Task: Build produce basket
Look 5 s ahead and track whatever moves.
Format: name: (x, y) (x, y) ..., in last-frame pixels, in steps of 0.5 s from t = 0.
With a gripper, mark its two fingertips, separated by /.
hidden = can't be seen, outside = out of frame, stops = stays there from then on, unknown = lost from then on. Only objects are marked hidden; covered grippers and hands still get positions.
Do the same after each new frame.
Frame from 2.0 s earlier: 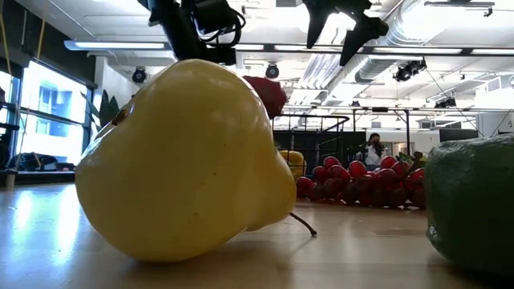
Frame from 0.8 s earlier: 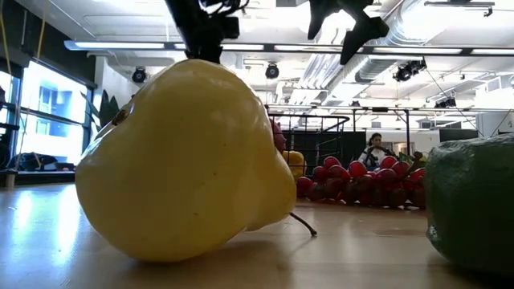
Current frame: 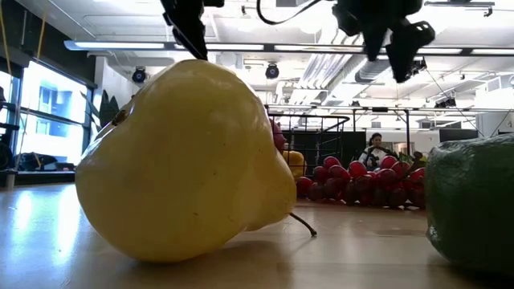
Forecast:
yellow starfruit: hidden hidden hidden hidden hidden hidden hidden hidden hidden (492, 78) (429, 79)
robot's left gripper: (205, 62)/(204, 55) (183, 65)/(181, 52) (176, 54)/(172, 40) (171, 50)/(164, 34) stops
robot's right gripper: (376, 62)/(401, 82) (455, 92)/(470, 102) (508, 110)/(508, 107) outside outside outside outside outside outside outside (376, 73)/(386, 108)

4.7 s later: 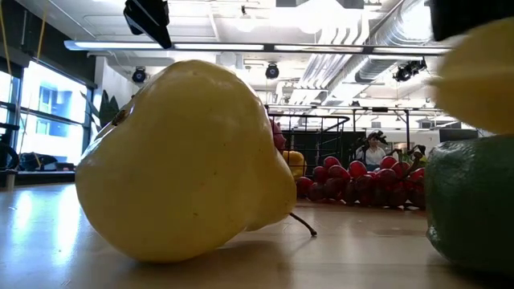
yellow starfruit: (492, 78) (387, 79) (303, 83) (302, 98) (303, 119) (301, 118) (300, 116) (303, 128) (310, 167) stops
robot's left gripper: (171, 51)/(168, 34) (171, 51)/(168, 34) (175, 52)/(173, 38) (179, 59)/(183, 46) (182, 62)/(187, 50) (184, 62)/(190, 53) (183, 63)/(189, 54) (183, 65)/(190, 56) (182, 70)/(193, 61) (186, 68)/(194, 56) (204, 57)/(215, 41)
robot's right gripper: outside (324, 75)/(338, 101) (288, 82)/(302, 94) (295, 103)/(307, 111) (294, 122)/(308, 131) (294, 122)/(307, 131) (293, 118)/(305, 130) (292, 119)/(306, 131) (294, 115)/(312, 126) (285, 95)/(303, 107) (299, 98)/(316, 106)

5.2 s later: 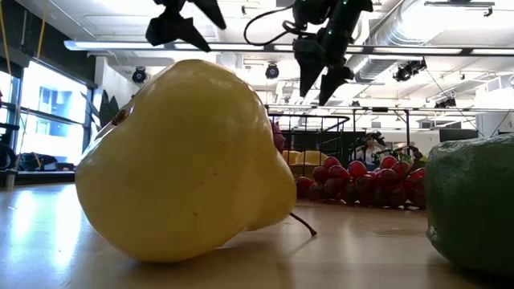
robot's left gripper: (210, 51)/(223, 32) (225, 10)/outside outside outside (227, 40)/outside (129, 62)/(126, 11) (23, 59)/outside outside outside (4, 67)/outside outside/(2, 67)
robot's right gripper: (302, 96)/(320, 104) (310, 62)/(331, 78) (329, 46)/(353, 65) (333, 36)/(358, 58) (335, 32)/(361, 57) (345, 1)/(368, 38) outside/(356, 25) outside/(343, 32) outside/(302, 59) outside/(260, 34) outside/(212, 26)

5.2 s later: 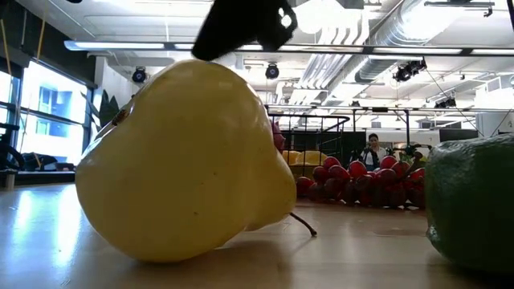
yellow pear: (184, 164) (184, 164) (184, 164) (184, 164) (201, 149) (218, 134) (251, 117) (272, 97) (287, 88) (290, 98) (292, 109)
robot's left gripper: outside/(2, 67) outside/(3, 66) outside/(3, 65) outside/(3, 64) outside/(3, 64) (10, 93)/(23, 69) (98, 107)/(112, 91) (164, 97)/(175, 87) (188, 79)/(197, 75) (194, 82)/(205, 80) (195, 89)/(208, 88)
robot's right gripper: outside/(202, 58) (252, 60)/(195, 121) (211, 121)/(172, 153) (191, 187)/(167, 182) (186, 187)/(173, 183) (200, 136)/(197, 144) (240, 122)/(241, 125) (261, 110)/(267, 107) (279, 95)/(286, 89) (292, 109)/(295, 103) (288, 113)/(291, 113)

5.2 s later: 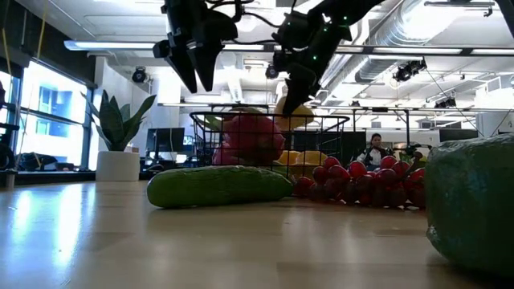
yellow pear: (293, 113) (298, 129) (302, 144) stops
robot's left gripper: (195, 91)/(208, 90) (194, 92)/(208, 92) (194, 92)/(208, 92) (193, 81)/(206, 79) (184, 55)/(192, 49) (160, 63)/(163, 55) (157, 57)/(157, 47) stops
robot's right gripper: (284, 116)/(287, 118) (281, 122)/(285, 123) (282, 124)/(289, 121) (295, 122)/(305, 122) (293, 109)/(309, 118) (300, 81)/(323, 100) (327, 45)/(353, 79) (417, 59)/(438, 80) (506, 113)/(499, 111) outside outside

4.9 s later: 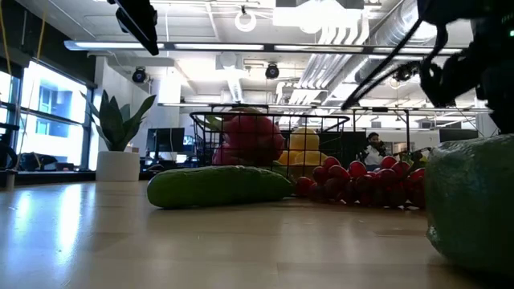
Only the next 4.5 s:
dark purple eggplant: hidden hidden hidden (412, 144) (353, 83) (317, 51) (305, 62) (296, 92) (295, 113) (299, 141)
robot's left gripper: (157, 55)/(156, 45) (157, 55)/(156, 45) (158, 55)/(156, 46) (158, 55)/(156, 46) (159, 57)/(160, 48) (161, 62)/(166, 55) (162, 67)/(170, 60) (162, 70)/(171, 63) stops
robot's right gripper: outside outside outside (466, 149)/(480, 159) (349, 81)/(358, 96) (308, 54)/(314, 65) (301, 69)/(307, 76) (291, 96)/(296, 102) (298, 116)/(303, 120) (300, 129)/(307, 136)

